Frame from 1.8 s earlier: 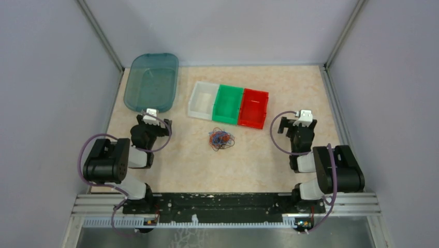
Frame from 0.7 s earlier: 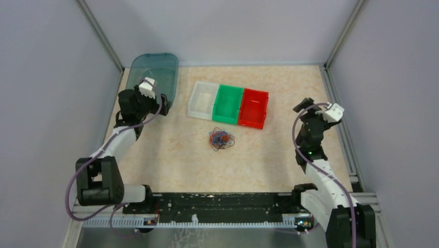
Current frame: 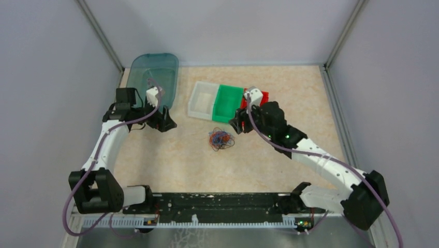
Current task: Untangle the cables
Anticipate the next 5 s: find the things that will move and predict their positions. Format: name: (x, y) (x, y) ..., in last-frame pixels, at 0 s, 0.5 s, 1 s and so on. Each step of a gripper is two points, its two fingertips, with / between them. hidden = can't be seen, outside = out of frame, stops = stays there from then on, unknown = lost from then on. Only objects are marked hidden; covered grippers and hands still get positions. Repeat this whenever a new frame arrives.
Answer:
orange cable: (222, 138) (222, 138) (221, 139) (217, 139) (208, 138) (201, 137) (200, 136) (193, 133) (191, 133) (190, 137) (192, 132)
orange cable: (221, 139) (221, 139) (220, 141) (216, 141) (208, 140) (200, 140) (199, 140) (193, 136) (192, 136) (189, 141) (194, 139)
dark brown cable: (222, 139) (222, 139) (222, 140) (217, 140) (209, 140) (201, 140) (201, 141) (194, 138) (192, 139) (188, 143) (192, 142)
blue cable: (220, 138) (220, 138) (219, 140) (214, 141) (204, 140) (197, 141) (198, 143) (191, 139) (190, 139) (186, 143) (190, 141)
blue cable: (221, 138) (221, 138) (220, 139) (215, 139) (205, 138) (199, 139) (199, 141) (192, 137) (191, 136) (188, 141) (192, 139)
robot's left gripper: (165, 118)/(176, 125) (165, 120)/(176, 128) (165, 120)/(176, 128) (166, 121)/(177, 129) (171, 118)/(180, 128) (187, 115)/(192, 127) (193, 121)/(193, 123) (192, 118)/(192, 118) (191, 116)/(191, 116) (192, 119)/(192, 119) (190, 113)/(190, 113)
robot's right gripper: (230, 120)/(239, 115) (216, 134)/(219, 130) (214, 136)/(217, 133) (214, 133)/(214, 133) (203, 121)/(203, 121) (193, 118)/(193, 118) (189, 120)/(189, 119) (193, 128)/(198, 123) (195, 129)/(204, 122) (183, 133)/(192, 126) (189, 133)/(199, 128)

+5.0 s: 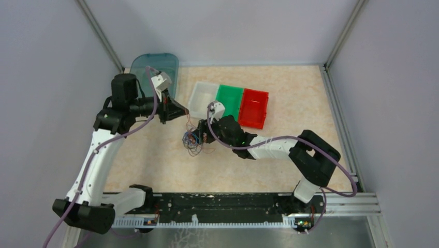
orange cable: (192, 132) (195, 119) (184, 108) (190, 119) (190, 119) (189, 117) (182, 106) (175, 97) (173, 98) (178, 103) (178, 99)
orange cable: (194, 139) (208, 141) (207, 145) (206, 148) (207, 149) (207, 149) (208, 145) (201, 140) (189, 138) (190, 139) (198, 142)
dark brown cable: (193, 142) (207, 140) (212, 144) (211, 146) (212, 148) (212, 147) (210, 142) (201, 137) (188, 134) (190, 135) (198, 138)
blue cable: (191, 140) (203, 129) (198, 132) (189, 140) (194, 146) (195, 147) (199, 153) (204, 155) (209, 154) (210, 156) (213, 160)
blue cable: (192, 138) (205, 132) (211, 134) (208, 139) (209, 142) (209, 141) (208, 137) (200, 132) (187, 128) (193, 126) (202, 129)
robot's left gripper: (189, 112)/(189, 112) (174, 85)/(174, 85) (156, 67)/(156, 67) (174, 87)/(174, 87) (177, 89)/(177, 89) (176, 89)/(176, 89) (171, 83)/(171, 83) (149, 55)/(149, 55) (161, 64)/(161, 64) (166, 68)/(166, 68) (165, 68)/(165, 68)
robot's right gripper: (190, 134)/(201, 129) (210, 143)/(221, 139) (218, 144)/(230, 141) (213, 136)/(227, 129) (181, 133)/(188, 124) (182, 131)/(190, 125) (193, 136)/(193, 135) (222, 153)/(222, 153) (212, 141)/(222, 136) (190, 143)/(199, 134) (190, 133)/(190, 132)

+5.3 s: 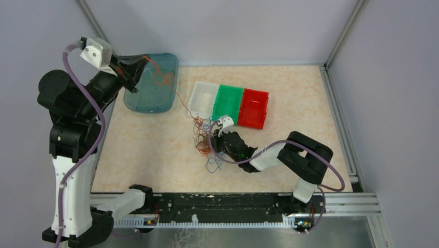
orange cable: (178, 95) (179, 98) (181, 102) (182, 104) (180, 101) (178, 99) (171, 93) (135, 74) (127, 67) (161, 91) (168, 109)
blue cable: (209, 132) (210, 135) (210, 139) (211, 143) (212, 144) (213, 144) (215, 146) (222, 149) (226, 151) stops
robot's left gripper: (147, 55)/(147, 55) (113, 25)/(113, 25) (158, 56)/(158, 56) (165, 67)/(165, 67) (164, 69)/(164, 69) (164, 70)/(164, 70) (146, 53)/(146, 53) (109, 30)/(109, 30) (85, 19)/(85, 19) (142, 53)/(142, 53) (156, 68)/(156, 68)
robot's right gripper: (209, 138)/(209, 138) (221, 147)/(221, 147) (204, 136)/(215, 128) (189, 129)/(194, 122) (190, 135)/(195, 127) (199, 137)/(200, 135) (213, 143)/(213, 142) (226, 141)/(226, 141) (236, 148)/(236, 148) (216, 135)/(230, 127) (203, 129)/(215, 115)

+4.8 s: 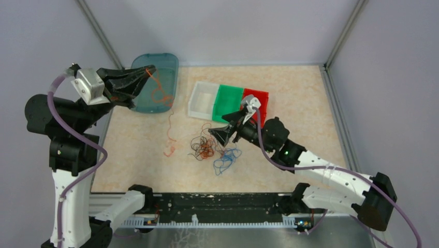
orange cable: (165, 113) (173, 103) (181, 112) (185, 111) (198, 105) (228, 92) (235, 93) (251, 93) (254, 108) (253, 112) (253, 112)
robot's left gripper: (155, 65)/(155, 65) (158, 70)/(158, 70) (158, 71)/(158, 71) (161, 80)/(161, 80) (174, 74)/(188, 89) (171, 83)/(185, 97) (166, 87)/(182, 101) (168, 93)/(183, 107) (167, 94)/(182, 108) (167, 94)/(182, 108) (168, 97)/(183, 111)
robot's right gripper: (209, 128)/(222, 116) (192, 127)/(202, 110) (187, 112)/(187, 112) (193, 104)/(193, 104) (202, 86)/(202, 86) (235, 71)/(235, 71) (246, 70)/(247, 70) (256, 75)/(256, 75) (261, 92)/(261, 92) (256, 96)/(267, 95) (215, 116)/(224, 111)

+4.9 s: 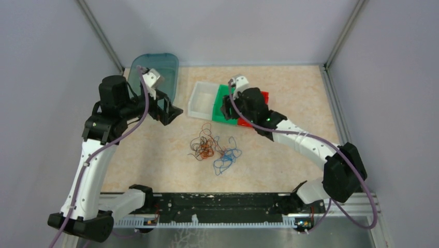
orange cable: (207, 148) (207, 148) (207, 148) (207, 148) (207, 148) (207, 146) (203, 125) (196, 133) (195, 129) (191, 122) (187, 114)
dark brown cable: (202, 145) (202, 145) (202, 145) (202, 145) (202, 145) (202, 145) (202, 123) (192, 142) (194, 138) (191, 132) (186, 125)
blue cable: (223, 163) (223, 163) (223, 163) (223, 163) (223, 163) (223, 163) (216, 145) (217, 156) (217, 158) (211, 158) (207, 154)
blue cable: (229, 152) (229, 152) (229, 152) (229, 152) (229, 152) (229, 152) (219, 141) (209, 150) (205, 148) (202, 145) (199, 136)
robot's left gripper: (168, 96)/(183, 110) (170, 103)/(184, 116) (170, 104)/(184, 116) (170, 101)/(184, 114) (169, 101)/(184, 115) (170, 107)/(184, 120) (176, 113)/(188, 124) (182, 116)/(189, 126) (185, 121)/(190, 130) (190, 129)/(193, 134) (188, 130)/(188, 130)
robot's right gripper: (222, 108)/(232, 103) (205, 124)/(212, 118) (207, 124)/(212, 120) (204, 127)/(208, 124) (206, 125)/(208, 124) (206, 124)/(206, 124) (200, 101)/(200, 101) (190, 98)/(190, 98) (187, 96)/(187, 95) (180, 88)/(180, 87) (180, 77)/(180, 77)

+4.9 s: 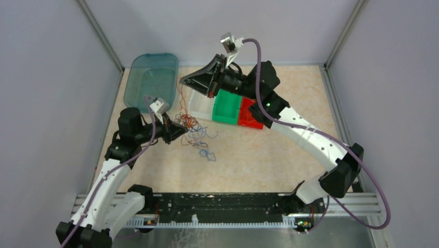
orange cable: (187, 115) (187, 110) (203, 91) (216, 82) (231, 105) (211, 106) (194, 111) (200, 112) (197, 114) (194, 116) (193, 116)
dark brown cable: (187, 125) (185, 121) (193, 107) (208, 109) (229, 129) (211, 126) (195, 133) (198, 135) (196, 138) (194, 139) (192, 138)
blue cable: (207, 154) (204, 151) (198, 138) (213, 142) (214, 162) stops
blue cable: (199, 136) (198, 137) (202, 106) (206, 101) (234, 122) (211, 121) (199, 134) (209, 135) (207, 140) (204, 143) (203, 140)
robot's left gripper: (188, 129)/(188, 129) (181, 131)/(181, 131) (176, 130)/(176, 130) (172, 128)/(172, 128) (167, 120)/(183, 128) (185, 114)/(194, 124) (188, 112)/(192, 122) (184, 117)/(188, 127) (189, 117)/(191, 123) (191, 120)/(192, 124) (191, 123)/(192, 124)
robot's right gripper: (180, 80)/(180, 80) (193, 60)/(193, 60) (224, 33)/(224, 33) (247, 15)/(247, 14) (228, 34)/(228, 34) (200, 51)/(200, 51) (189, 56)/(189, 56) (188, 59)/(188, 58) (188, 58)/(188, 58) (182, 60)/(182, 60) (179, 61)/(179, 61)

